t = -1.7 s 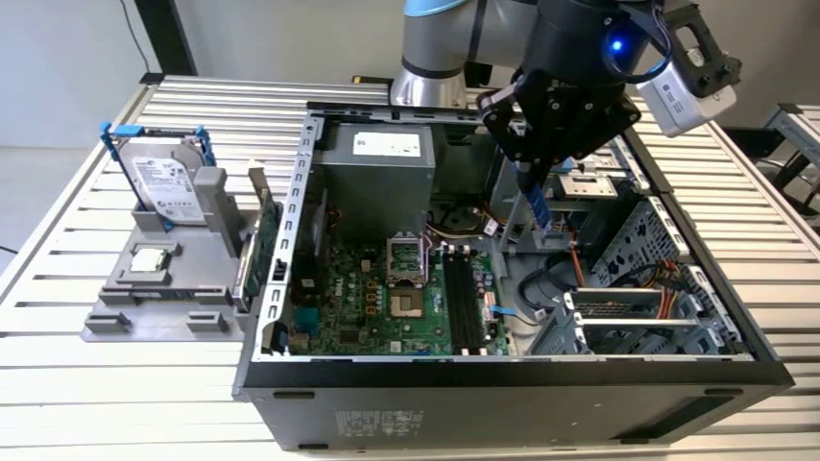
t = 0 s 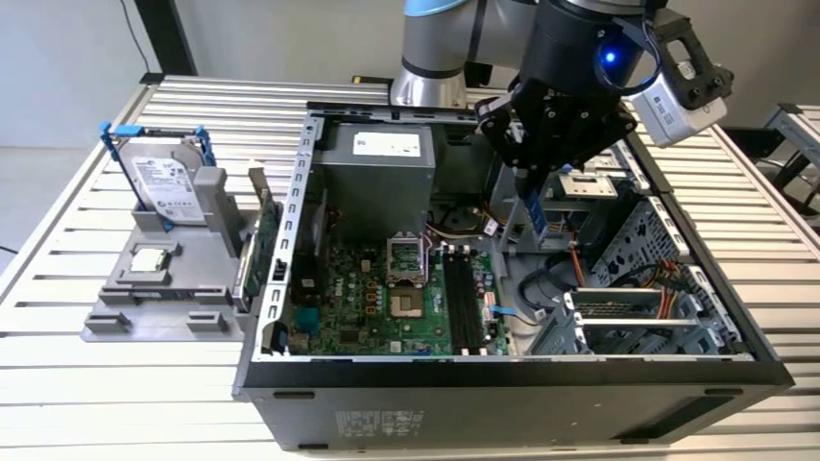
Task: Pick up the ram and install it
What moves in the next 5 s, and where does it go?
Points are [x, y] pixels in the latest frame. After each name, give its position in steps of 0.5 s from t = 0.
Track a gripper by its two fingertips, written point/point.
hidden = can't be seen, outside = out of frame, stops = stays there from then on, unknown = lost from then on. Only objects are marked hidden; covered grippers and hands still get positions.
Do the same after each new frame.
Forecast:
blue RAM stick: [527, 197] [526, 198] [526, 199] [525, 201] [524, 204] [522, 208] [521, 213] [519, 217] [518, 221] [517, 224] [515, 228]
gripper: [526, 191]/[526, 191] [526, 192]/[526, 192] [526, 192]/[526, 192] [525, 195]/[525, 195] [524, 199]/[524, 199] [523, 204]/[523, 204] [521, 208]/[521, 208] [520, 212]/[520, 212] [519, 215]/[519, 215] [518, 218]/[518, 218] [517, 222]/[517, 222]

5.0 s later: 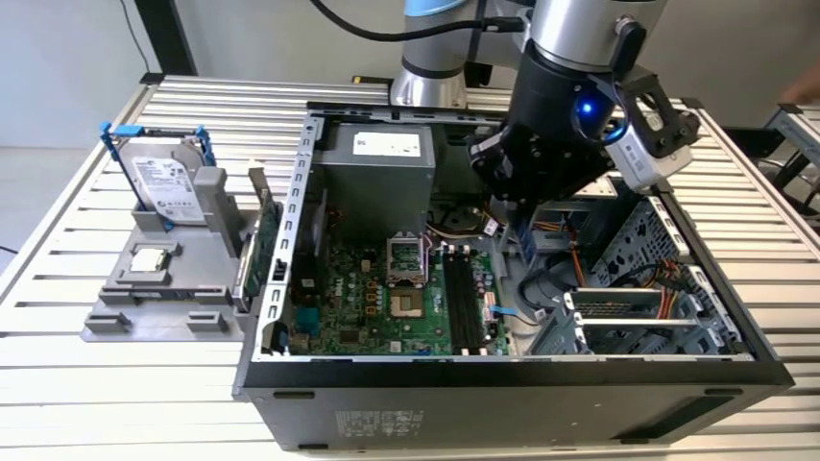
blue RAM stick: [515, 228] [514, 231] [514, 234] [513, 236] [512, 238] [512, 241] [511, 243] [510, 247] [509, 251] stops
gripper: [517, 222]/[517, 222] [516, 225]/[516, 225] [515, 229]/[515, 229] [514, 232]/[514, 232] [513, 234]/[513, 234] [513, 235]/[513, 235] [512, 236]/[512, 236] [512, 239]/[512, 239] [510, 242]/[510, 242] [509, 246]/[509, 246] [508, 249]/[508, 249]

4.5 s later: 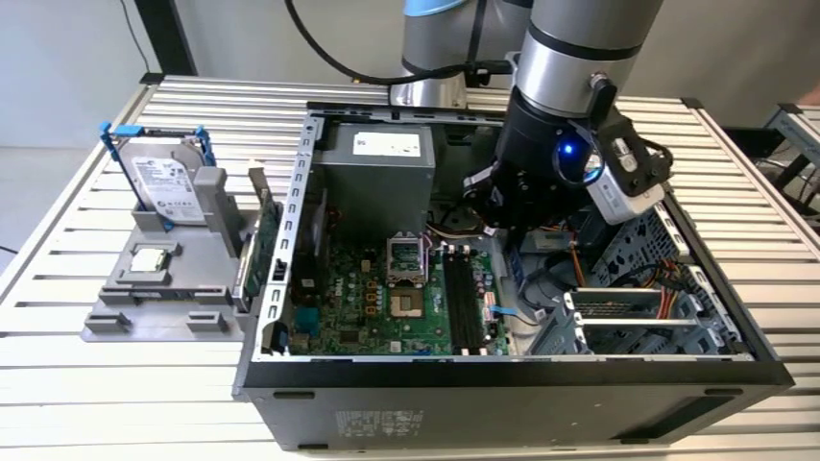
blue RAM stick: [509, 254] [507, 256] [505, 259] [503, 262] [500, 267] [496, 271] [493, 275] [490, 279] [488, 282] [484, 287] [480, 291]
gripper: [509, 246]/[509, 246] [508, 249]/[508, 249] [506, 252]/[506, 252] [506, 256]/[506, 256] [503, 259]/[503, 259] [499, 263]/[499, 263] [496, 268]/[496, 268] [493, 270]/[493, 270] [491, 273]/[491, 273] [488, 278]/[488, 278] [483, 281]/[483, 281]

